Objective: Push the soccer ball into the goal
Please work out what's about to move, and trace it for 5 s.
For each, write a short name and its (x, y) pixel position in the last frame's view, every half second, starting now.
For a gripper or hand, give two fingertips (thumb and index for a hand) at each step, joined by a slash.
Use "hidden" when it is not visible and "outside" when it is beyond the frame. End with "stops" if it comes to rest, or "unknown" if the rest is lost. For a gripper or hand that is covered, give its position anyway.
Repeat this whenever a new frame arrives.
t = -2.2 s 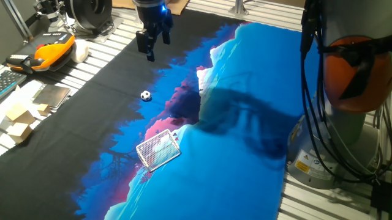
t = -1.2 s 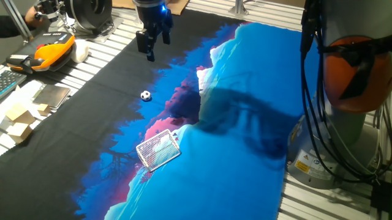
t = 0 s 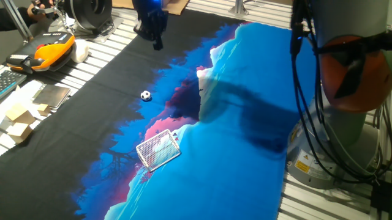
human hand: (40, 10)/(50, 4) (41, 9)/(50, 3) (42, 10)/(52, 4) (38, 8)/(49, 3) (31, 5)/(40, 2) (26, 3)/(34, 1) (23, 2)/(29, 1) outside outside (24, 11)/(31, 3) (22, 6)/(28, 1)
gripper: (158, 51)/(161, 49) (158, 46)/(158, 46) (159, 48)/(159, 48) (159, 48)/(159, 48) (159, 48)/(159, 48) (158, 48)/(158, 48) (158, 48)/(158, 48) (154, 50)/(154, 50) (146, 56)/(146, 56) (147, 70)/(147, 70) (147, 68)/(147, 68)

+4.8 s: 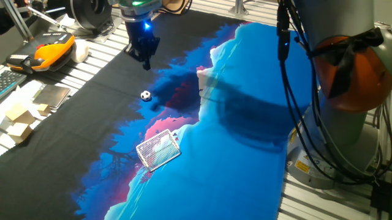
small soccer ball: (146, 96) (146, 96) (146, 96) (146, 96) (146, 96) (146, 96) (146, 96) (146, 96) (148, 97) (150, 98) (153, 102)
gripper: (147, 68)/(147, 68) (147, 68)/(147, 68) (147, 68)/(147, 68) (139, 73)/(143, 71) (130, 80)/(137, 77) (134, 87)/(144, 82) (137, 89)/(148, 83) (140, 91)/(150, 87) (142, 92)/(149, 90) (143, 96)/(151, 93) (147, 99)/(155, 96)

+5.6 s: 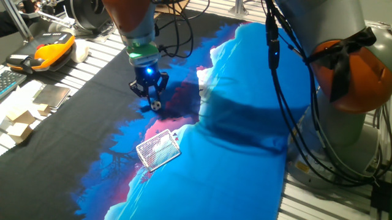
small soccer ball: (156, 106) (156, 110) (155, 112) (155, 112) (157, 114) (159, 115) stops
gripper: (150, 101)/(158, 99) (149, 104)/(157, 102) (149, 105)/(157, 103) (148, 104)/(156, 101) (150, 110)/(158, 108) (148, 108)/(156, 105) (146, 105)/(154, 102) stops

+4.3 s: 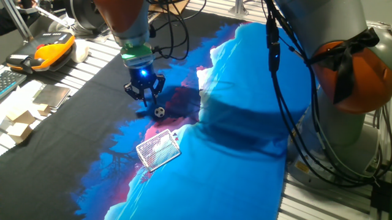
gripper: (146, 104)/(154, 102) (146, 104)/(154, 102) (146, 104)/(154, 102) (146, 104)/(154, 102) (146, 105)/(154, 102) (147, 105)/(154, 102) (146, 104)/(154, 102) (146, 104)/(154, 102) (152, 97)/(160, 95) (155, 98)/(163, 97) (156, 103)/(164, 101)

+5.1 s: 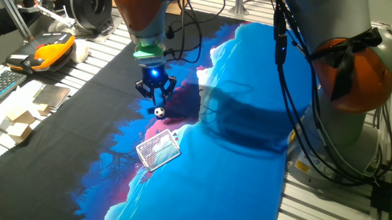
small soccer ball: (160, 112) (160, 113) (159, 120) (160, 121) (160, 121) (160, 121) (160, 121) (160, 121) (160, 121) (160, 121) (157, 125)
gripper: (156, 104)/(164, 103) (156, 110)/(164, 109) (156, 116)/(164, 115) (156, 116)/(164, 115) (156, 116)/(164, 115) (155, 116)/(163, 116) (155, 116)/(163, 116) (155, 116)/(164, 115) (155, 116)/(164, 115) (155, 116)/(164, 115) (152, 119)/(160, 119)

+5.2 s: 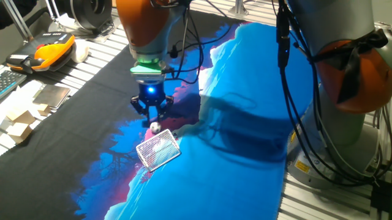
small soccer ball: (155, 128) (147, 136) (140, 144) (137, 149) (137, 149) (138, 150) (139, 149) stops
gripper: (150, 121)/(159, 121) (142, 129)/(151, 128) (136, 138)/(145, 136) (135, 137)/(144, 134) (127, 141)/(136, 138) (122, 143)/(132, 142) (122, 147)/(132, 146) (123, 143)/(132, 141) (122, 144)/(132, 143) (122, 147)/(132, 147) (122, 149)/(132, 148)

